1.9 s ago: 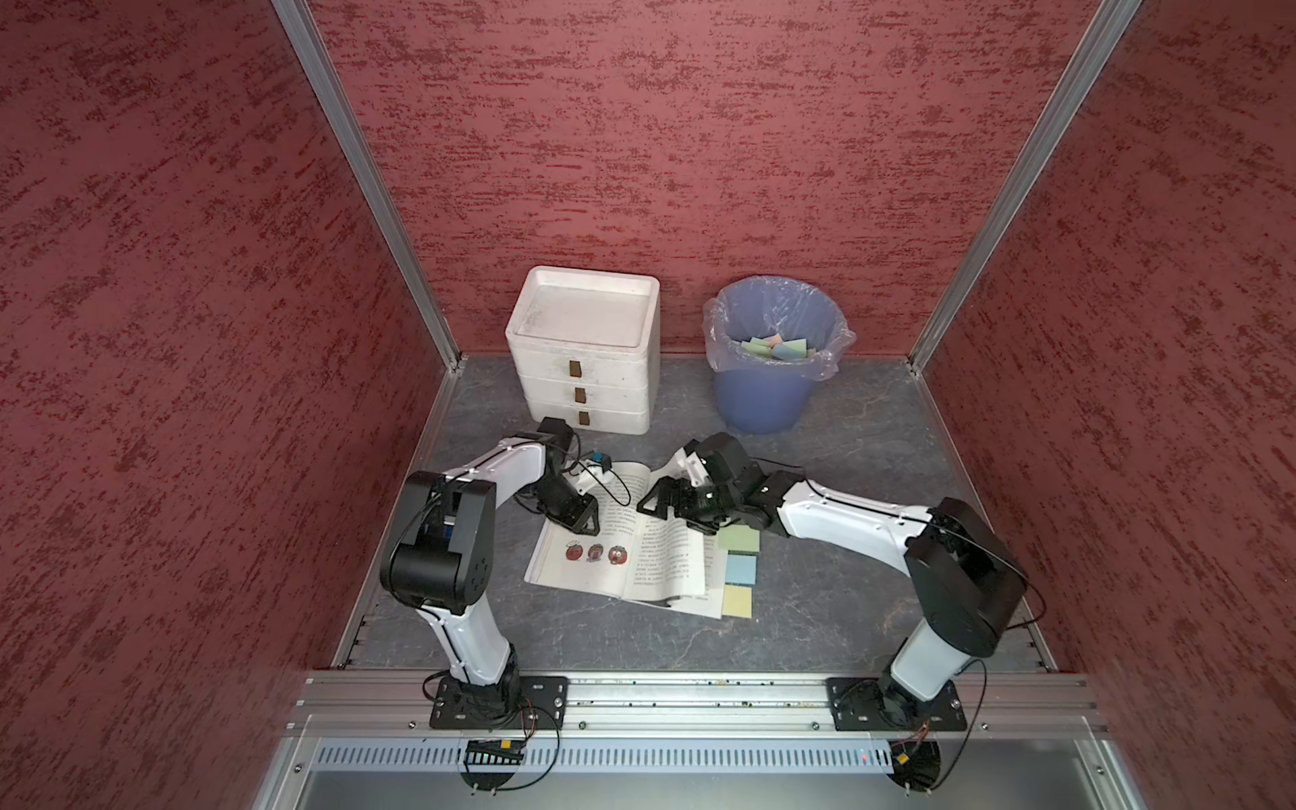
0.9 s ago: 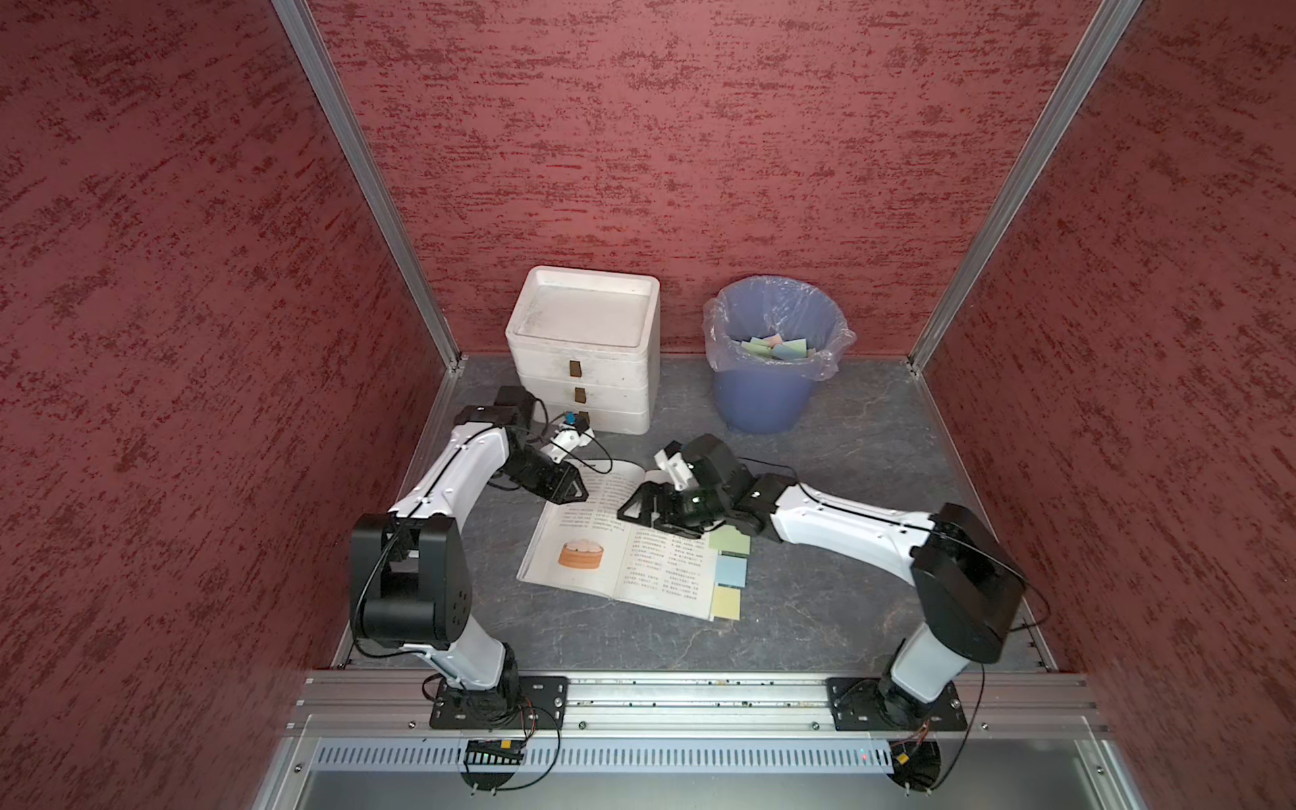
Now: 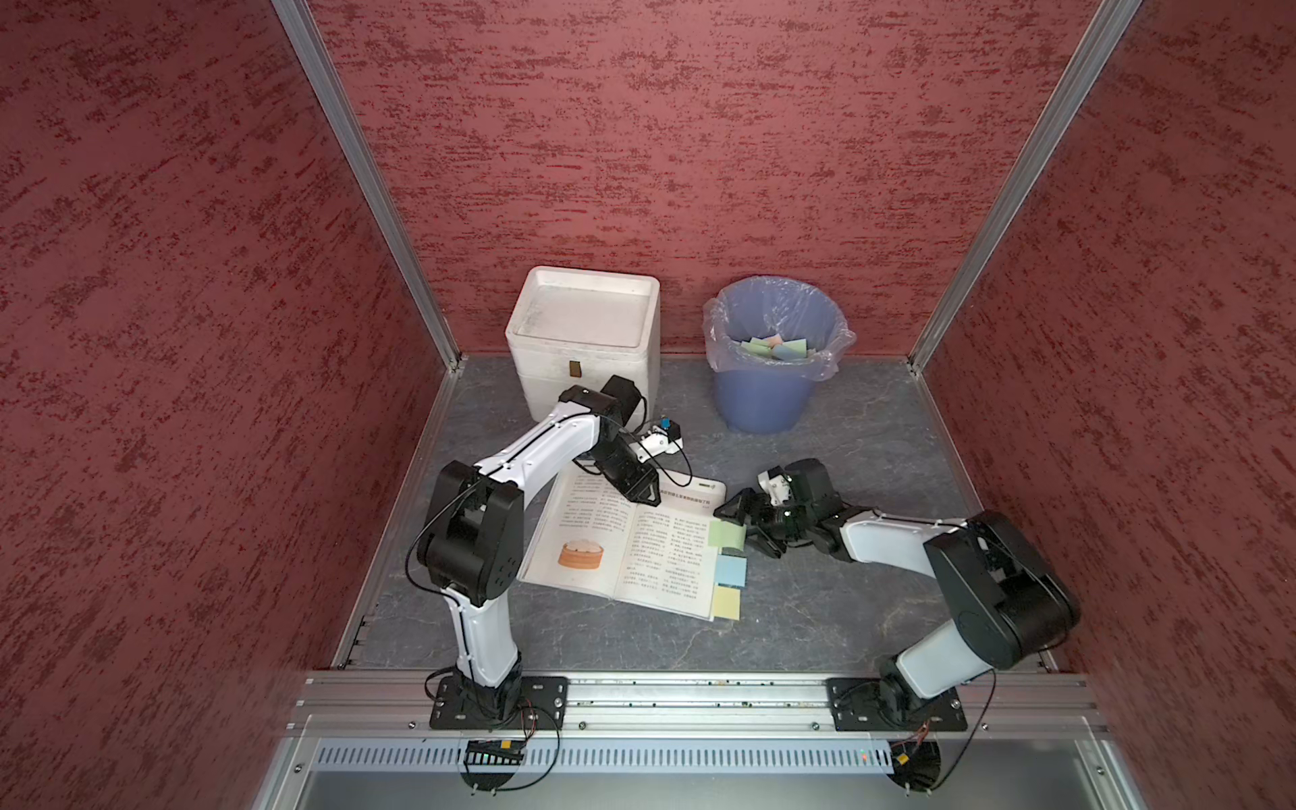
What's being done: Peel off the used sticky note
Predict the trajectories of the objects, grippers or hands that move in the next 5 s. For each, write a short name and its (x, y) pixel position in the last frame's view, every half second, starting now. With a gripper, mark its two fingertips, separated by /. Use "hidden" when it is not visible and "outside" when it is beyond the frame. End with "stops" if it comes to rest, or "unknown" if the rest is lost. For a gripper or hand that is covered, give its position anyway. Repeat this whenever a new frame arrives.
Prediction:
green sticky note: (727, 535) (723, 533) (725, 535) (726, 537) (723, 539) (721, 536) (730, 523) (763, 448) (795, 336) (776, 344) hidden
robot's left gripper: (649, 496)/(657, 503) (671, 500)/(679, 508) (689, 498)/(696, 506) (701, 503)/(708, 511) (709, 505)/(716, 512) (710, 510)/(716, 517) (710, 509)/(716, 516) (704, 479)/(711, 485) (597, 488)/(609, 493) (558, 530)/(569, 533) (561, 537)/(573, 540)
robot's right gripper: (715, 513)/(739, 537) (717, 513)/(737, 533) (717, 518)/(735, 535) (728, 523)/(737, 529) (731, 531)/(732, 532) (727, 527)/(728, 527) (721, 528)/(722, 528) (776, 451)/(777, 451) (810, 309)/(812, 310) (790, 311)/(791, 311) (767, 292)/(820, 292)

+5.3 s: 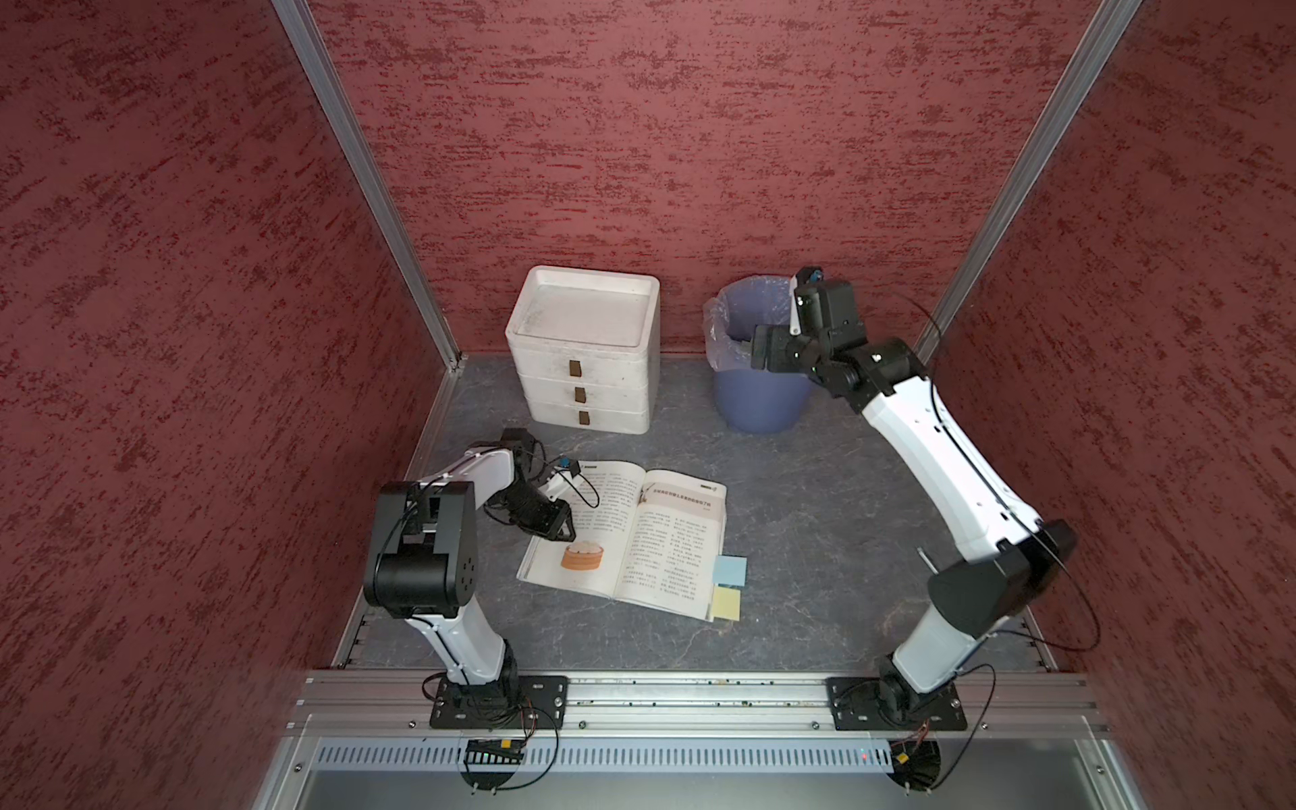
robot's left gripper: (562, 536)/(573, 539) (566, 536)/(577, 539) (566, 536)/(576, 539) (566, 536)/(576, 539) (567, 536)/(577, 540) (567, 536)/(577, 540) (533, 492)/(543, 493) (534, 466)/(544, 467) (638, 491)/(646, 497) (680, 507)/(687, 514) (702, 521)/(708, 529)
robot's right gripper: (758, 340)/(811, 341) (710, 519)/(753, 530) (682, 539)/(718, 558) (680, 551)/(715, 571) (666, 551)/(699, 570) (645, 539)/(678, 554) (571, 518)/(605, 527) (570, 525)/(608, 529) (720, 551)/(757, 564) (717, 559)/(743, 572) (719, 554)/(732, 562)

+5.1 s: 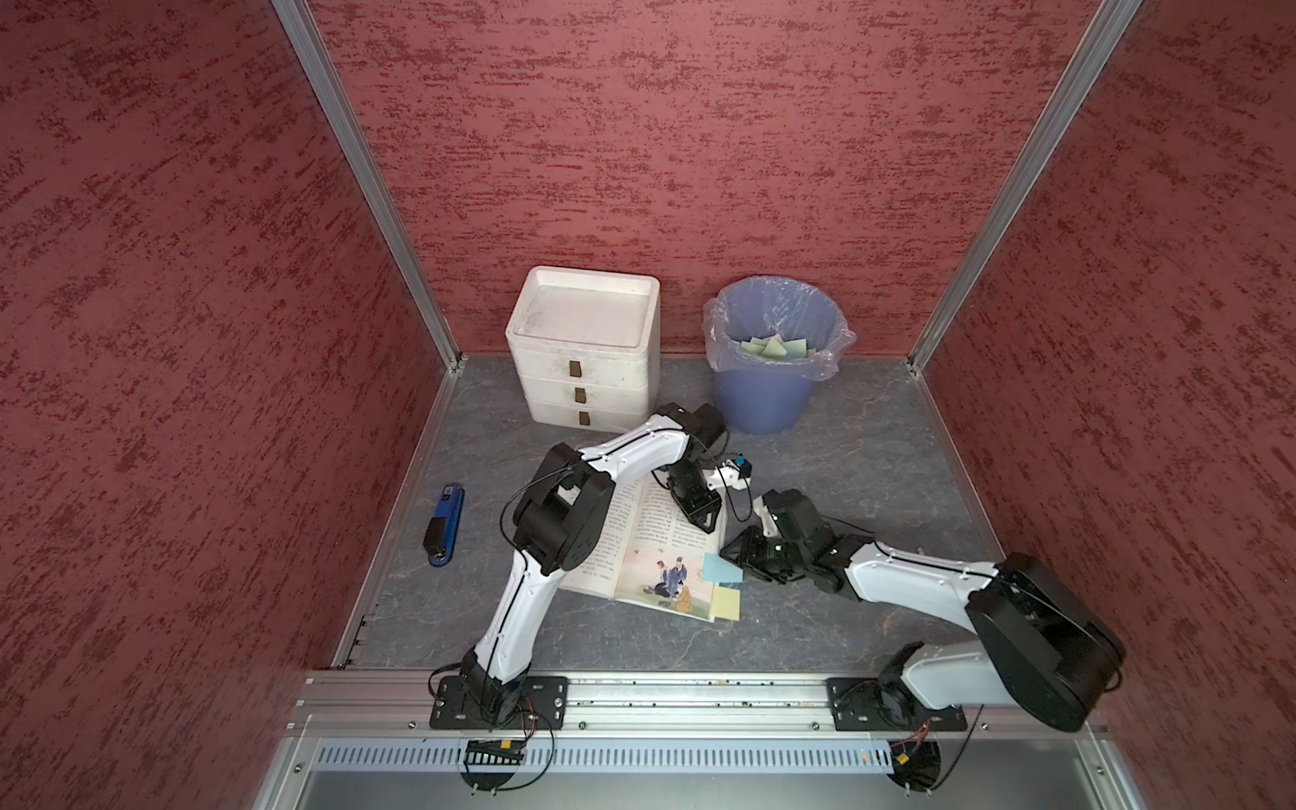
blue sticky note: (723, 569) (720, 568) (719, 565) (731, 557) (782, 432) (802, 312) hidden (765, 350) hidden (765, 350) (765, 350)
robot's left gripper: (704, 522)/(710, 530) (706, 522)/(712, 531) (706, 524)/(712, 532) (707, 521)/(713, 528) (671, 465)/(681, 473) (564, 507)/(583, 511) (550, 506)/(578, 512) (541, 513)/(577, 517) (548, 515)/(573, 518) (559, 527)/(575, 529) (564, 536)/(576, 538)
robot's right gripper: (721, 553)/(731, 559) (728, 555)/(729, 555) (723, 556)/(724, 556) (735, 541)/(736, 541) (811, 409)/(813, 409) (812, 288)/(814, 288) (776, 288)/(777, 288) (756, 285)/(809, 282) (765, 303)/(824, 300) (745, 449)/(799, 453) (695, 548)/(739, 560)

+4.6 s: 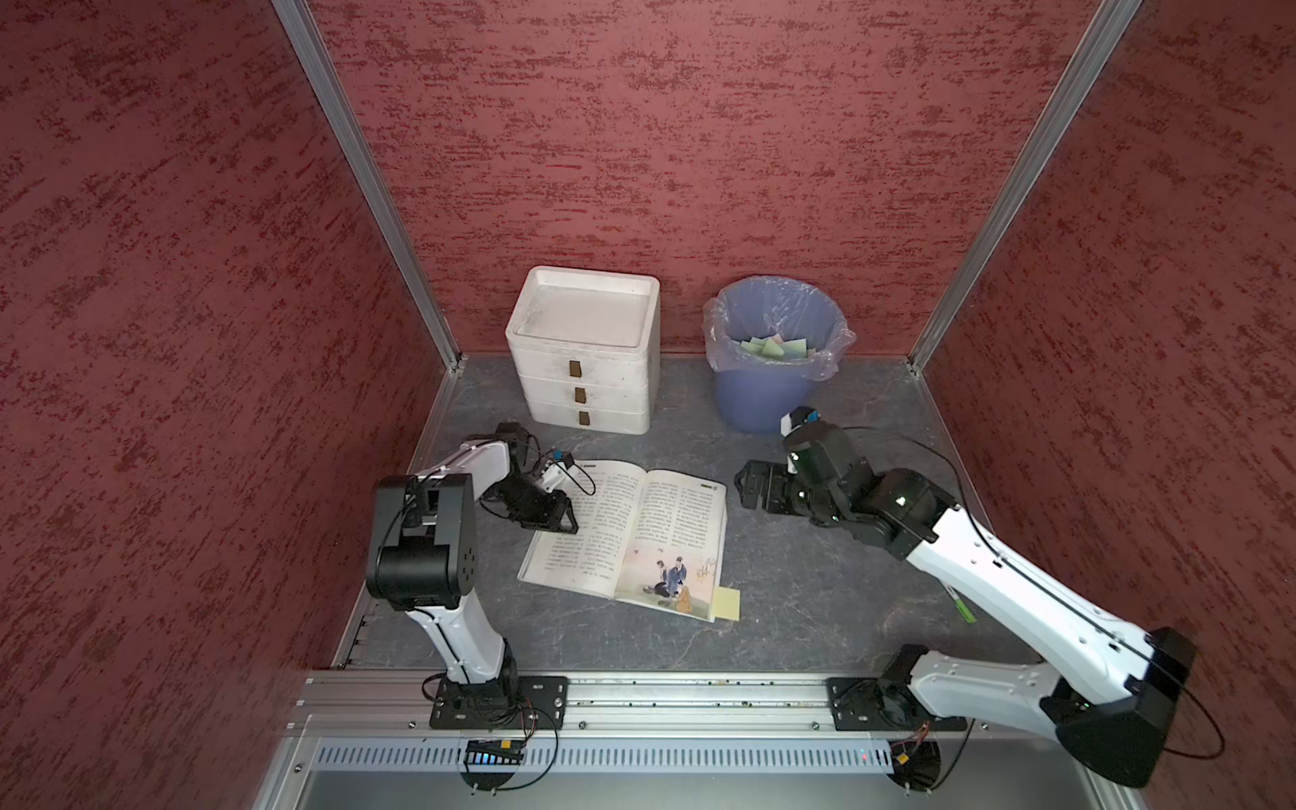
robot's left gripper: (561, 529)/(576, 531) (564, 536)/(576, 538) (564, 536)/(576, 538) (565, 536)/(576, 539) (565, 536)/(575, 539) (566, 536)/(577, 539) (551, 528)/(561, 529) (529, 515)/(539, 515) (524, 508)/(534, 508) (524, 508)/(534, 508) (549, 524)/(559, 526)
robot's right gripper: (736, 480)/(788, 485) (689, 559)/(731, 573) (677, 585)/(717, 603) (671, 586)/(709, 604) (659, 580)/(697, 598) (638, 562)/(675, 576) (610, 544)/(647, 556) (560, 545)/(600, 545) (555, 556)/(595, 552) (542, 525)/(579, 523) (663, 583)/(702, 584)

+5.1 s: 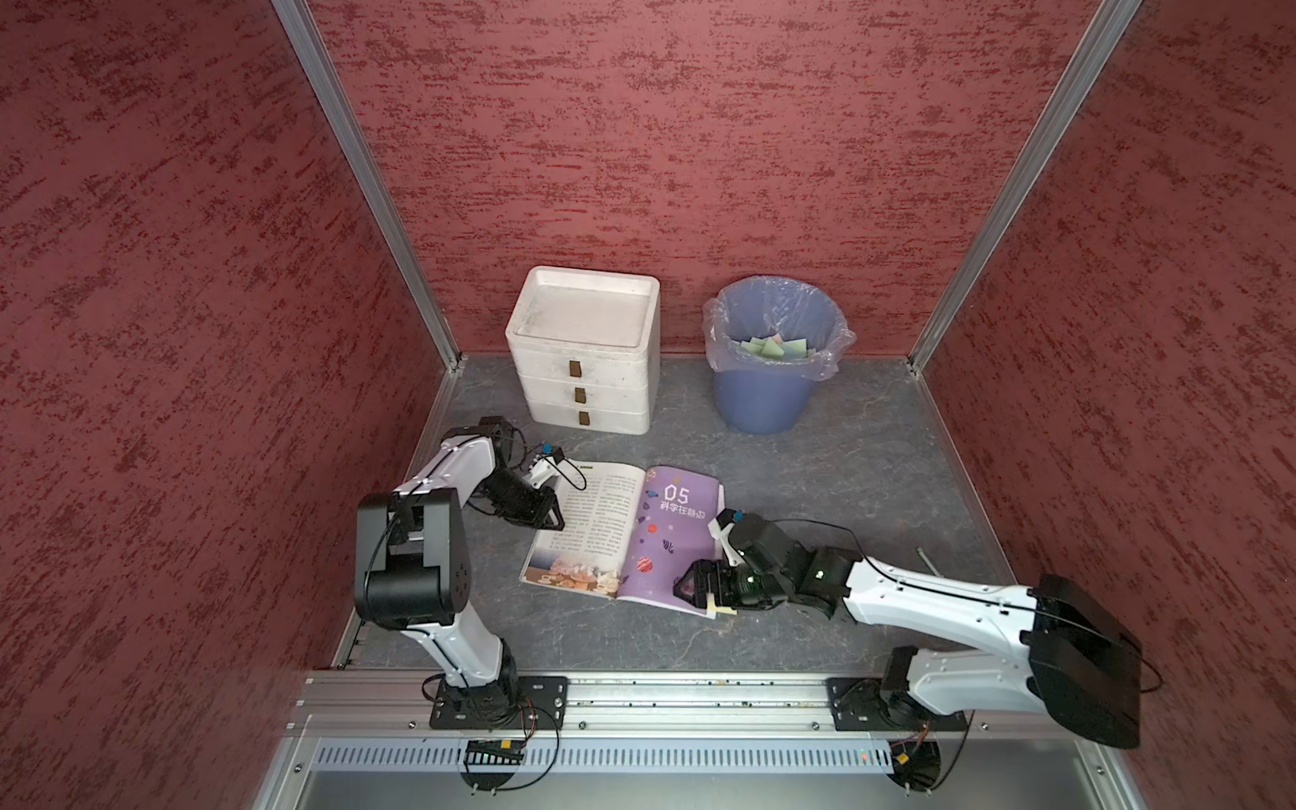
robot's left gripper: (552, 526)/(562, 528) (553, 530)/(562, 532) (553, 533)/(562, 534) (547, 525)/(554, 525) (510, 469)/(517, 468) (557, 472)/(564, 473) (640, 504)/(646, 507) (661, 510)/(666, 514) (658, 511)/(664, 516) (663, 517)/(668, 522) (682, 527)/(687, 532)
robot's right gripper: (675, 590)/(715, 594) (672, 594)/(713, 600) (654, 586)/(693, 592) (605, 548)/(642, 552) (557, 542)/(594, 544) (632, 531)/(668, 531) (717, 561)/(752, 573) (706, 567)/(736, 579) (698, 569)/(719, 582) (711, 578)/(727, 589) (712, 589)/(722, 595)

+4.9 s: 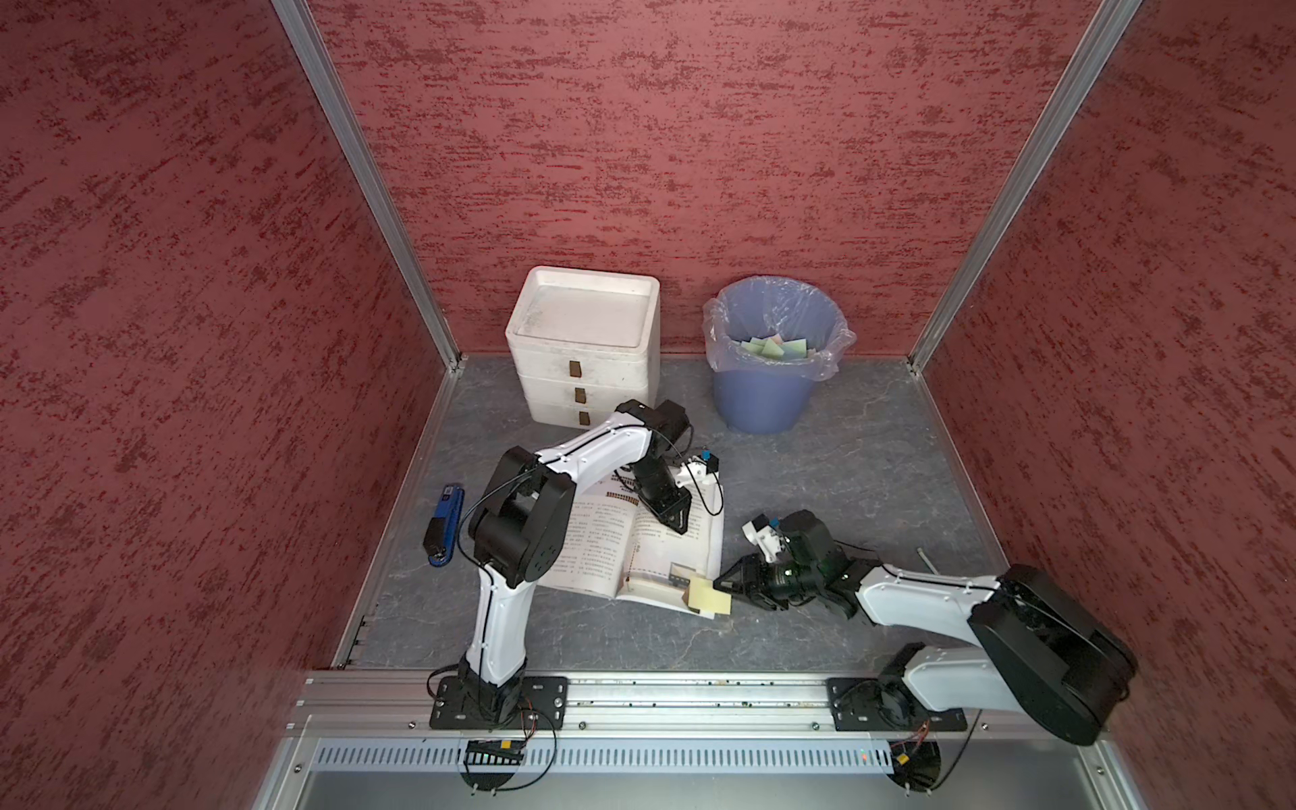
yellow sticky note: (709, 597) (709, 595) (710, 585) (740, 508) (782, 399) (774, 312) (761, 326) (748, 339) stops
robot's left gripper: (678, 526)/(683, 532) (684, 536)/(689, 541) (683, 538)/(688, 543) (681, 536)/(686, 541) (634, 476)/(649, 486) (548, 504)/(574, 507) (529, 509)/(561, 510) (530, 506)/(560, 507) (542, 516)/(563, 517) (549, 523)/(565, 525) (550, 523)/(564, 525)
robot's right gripper: (713, 586)/(725, 593) (715, 586)/(719, 588) (715, 581)/(716, 581) (727, 556)/(728, 556) (799, 393)/(800, 393) (792, 308)/(793, 308) (763, 293)/(815, 295) (780, 342)/(838, 346) (742, 510)/(785, 530) (702, 526)/(736, 553) (677, 519)/(705, 547)

